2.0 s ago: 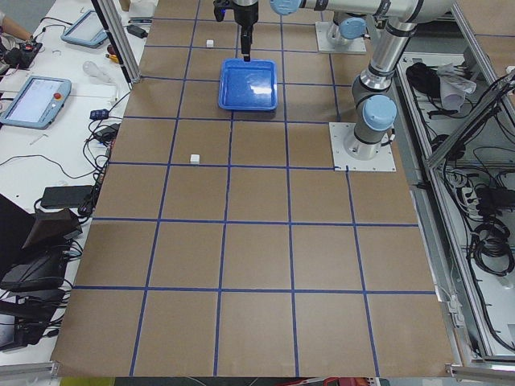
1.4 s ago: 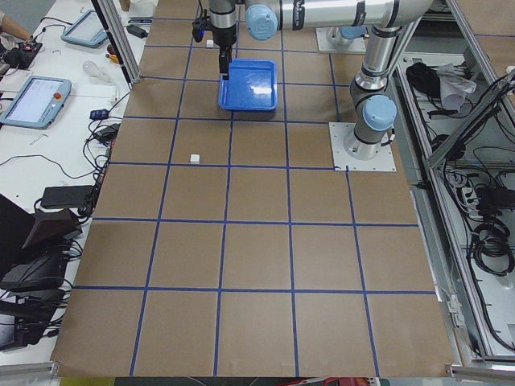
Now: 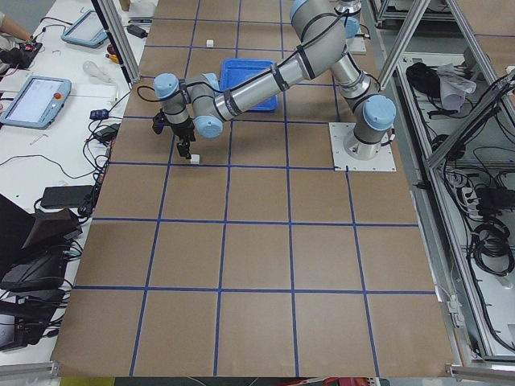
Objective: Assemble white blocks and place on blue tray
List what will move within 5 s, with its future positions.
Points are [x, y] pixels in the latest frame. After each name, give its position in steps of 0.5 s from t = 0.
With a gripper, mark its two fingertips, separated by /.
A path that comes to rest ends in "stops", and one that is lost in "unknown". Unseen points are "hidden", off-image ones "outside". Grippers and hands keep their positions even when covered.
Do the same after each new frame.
white block: [195, 159] [195, 159] [195, 159] [195, 159] [199, 152] [211, 128] [224, 105] [235, 86] [241, 85] [246, 84] [248, 87]
robot's left gripper: [190, 159]/[194, 142] [193, 163]/[197, 148] [195, 163]/[198, 151] [196, 163]/[198, 155] [196, 162]/[197, 156] [206, 139]/[207, 133] [225, 100]/[226, 94] [237, 86]/[238, 80] [242, 82]/[242, 76] [247, 87]/[246, 82] [249, 89]/[249, 84]
robot's right gripper: outside outside [232, 5]/[217, 3] [229, 14]/[213, 13] [230, 18]/[214, 17] [225, 22]/[209, 21] [221, 25]/[205, 24] [221, 32]/[205, 32] [219, 37]/[203, 37] [219, 42]/[203, 43] [218, 44]/[203, 44]

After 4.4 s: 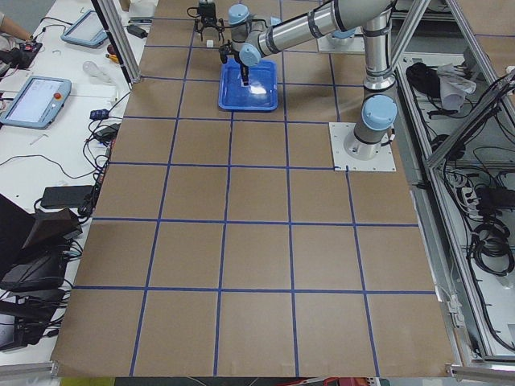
white block: [210, 43] [210, 43] [210, 43] [211, 43] [211, 41] [212, 34] [224, 29] [236, 31] [242, 40] [245, 44] hidden
robot's left gripper: [246, 85]/[246, 80] [249, 89]/[249, 84] [251, 90]/[251, 85] [252, 91]/[250, 83] [240, 92]/[239, 81] [237, 94]/[235, 82] [242, 92]/[242, 91] [246, 92]/[246, 92] stops
robot's right gripper: [219, 41]/[203, 41] [219, 44]/[203, 44] [219, 44]/[204, 44] [219, 44]/[205, 44] [216, 45]/[209, 45] [215, 40]/[209, 40] [225, 29]/[218, 29] [244, 36]/[237, 36] [250, 50]/[243, 49] [246, 67]/[239, 67] [246, 76]/[239, 75]

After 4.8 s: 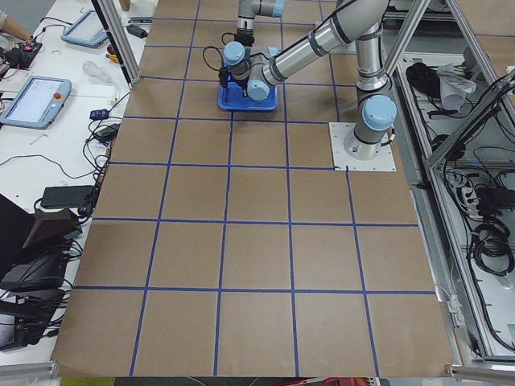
robot's right gripper: [245, 74]/[238, 73] [248, 79]/[241, 79] [252, 83]/[245, 83] [253, 85]/[246, 84] [255, 86]/[248, 85] [255, 86]/[247, 85] [258, 81]/[241, 79] [257, 62]/[241, 60] [244, 25]/[231, 21] outside outside

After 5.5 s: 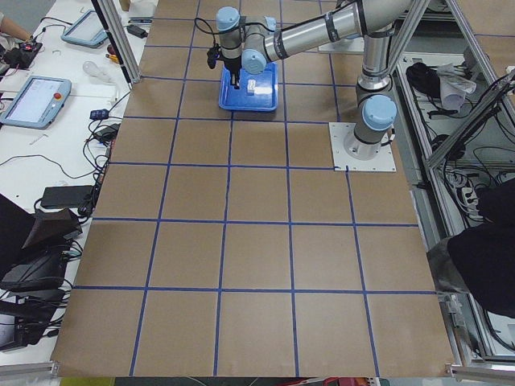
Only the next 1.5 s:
robot's left gripper: [237, 89]/[237, 89] [241, 81]/[241, 80] [244, 72]/[246, 60] [245, 66]/[247, 49]

